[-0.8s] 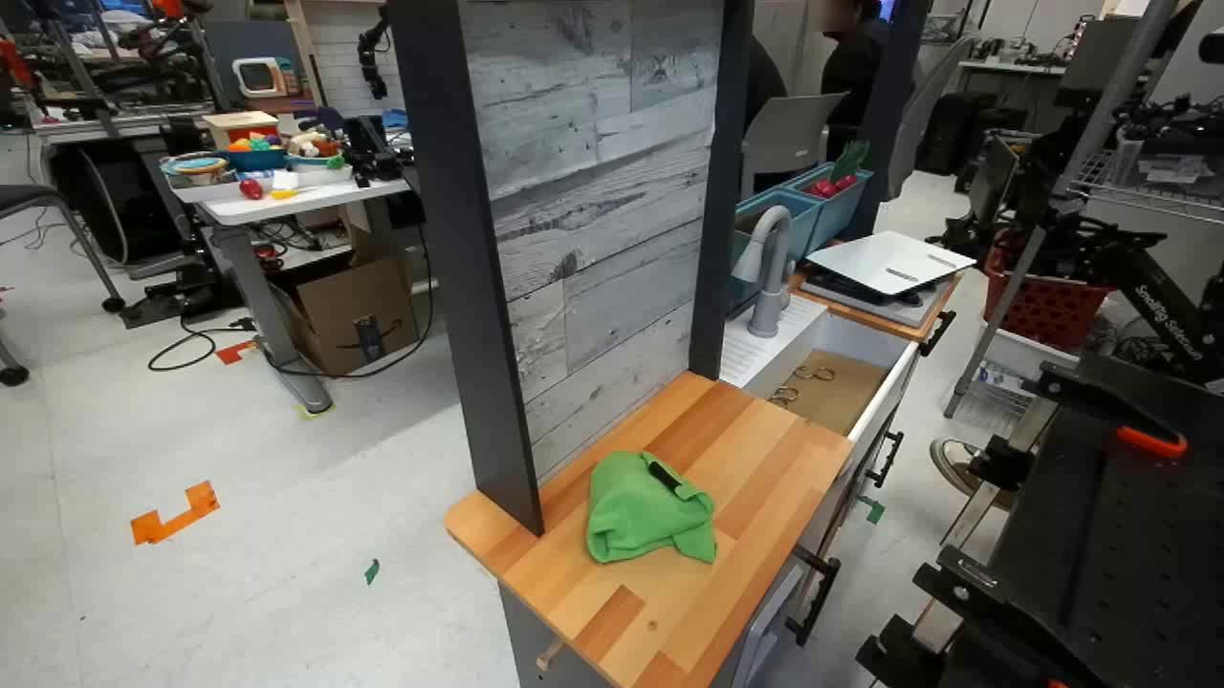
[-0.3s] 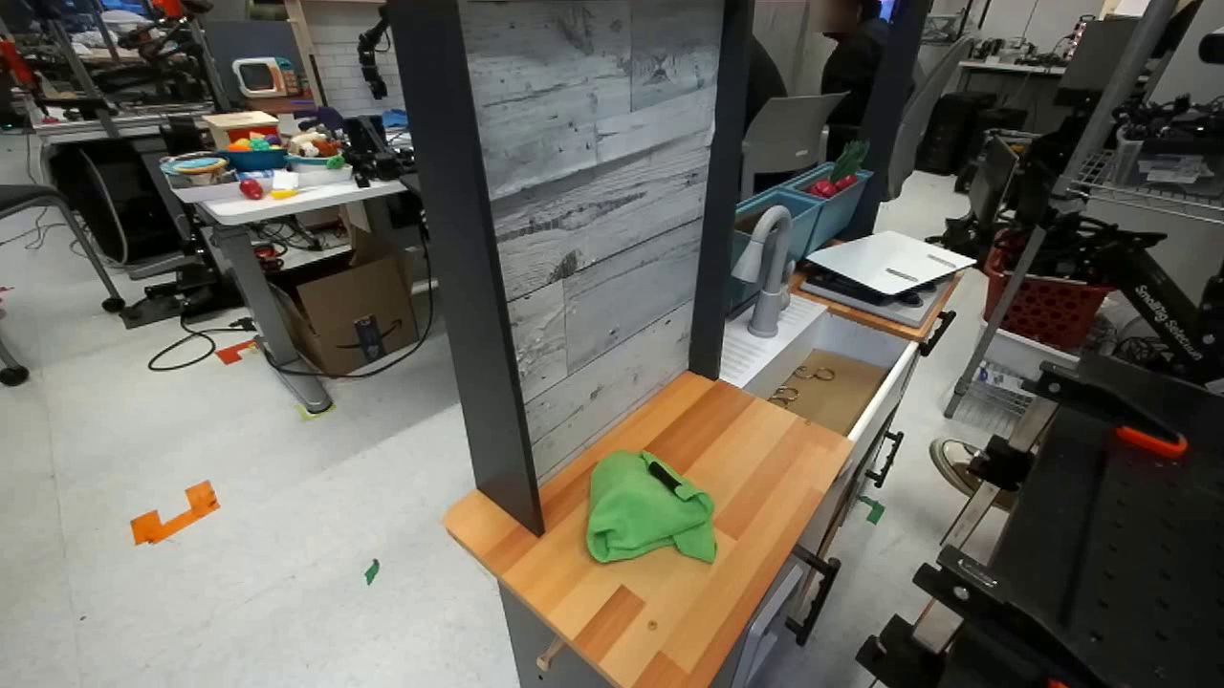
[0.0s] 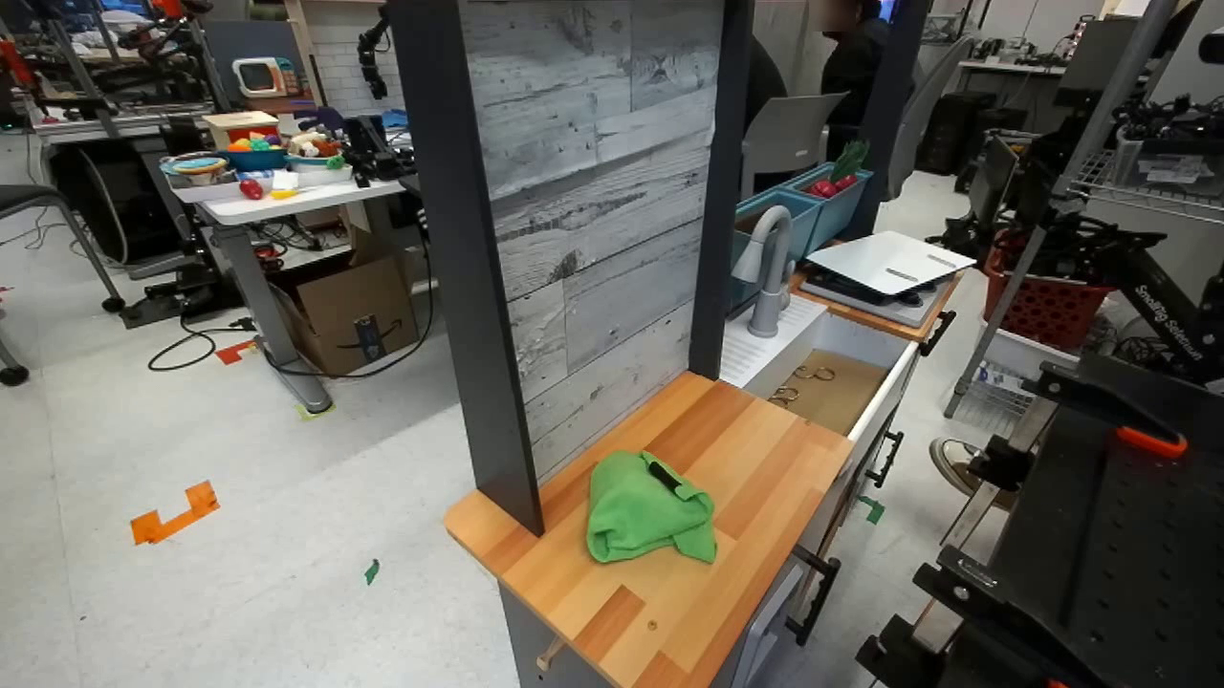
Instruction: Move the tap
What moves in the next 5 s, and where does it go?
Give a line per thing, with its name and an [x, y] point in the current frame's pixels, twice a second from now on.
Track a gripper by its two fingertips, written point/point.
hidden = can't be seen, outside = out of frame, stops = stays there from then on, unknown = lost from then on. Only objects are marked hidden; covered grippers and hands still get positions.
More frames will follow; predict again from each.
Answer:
gripper: outside outside [1076, 9]/outside [974, 109]/[879, 100] [887, 189]/[809, 161] [850, 205]/[791, 169] [830, 219]/[774, 184] [807, 224]/[755, 190] [784, 236]/[746, 215] [776, 234]/[760, 227] [795, 236]/[778, 232]

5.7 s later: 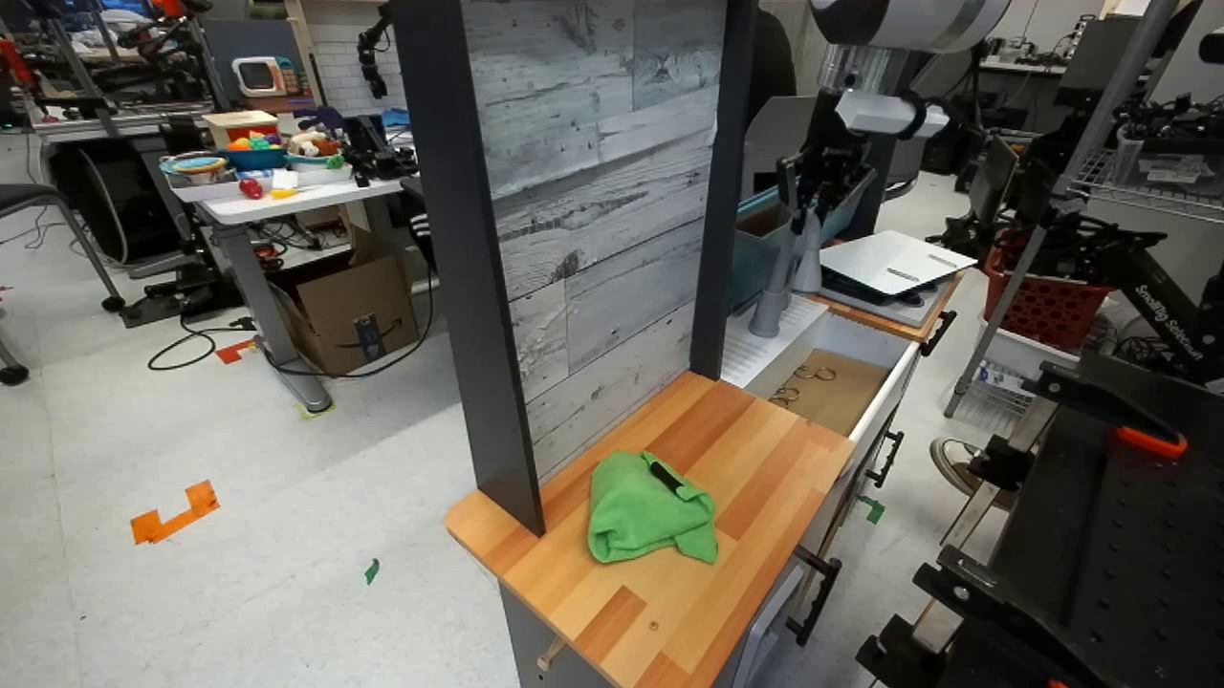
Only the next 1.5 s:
gripper: [813, 235]/[798, 235] [821, 234]/[810, 236] [826, 232]/[818, 236] [839, 221]/[831, 229]

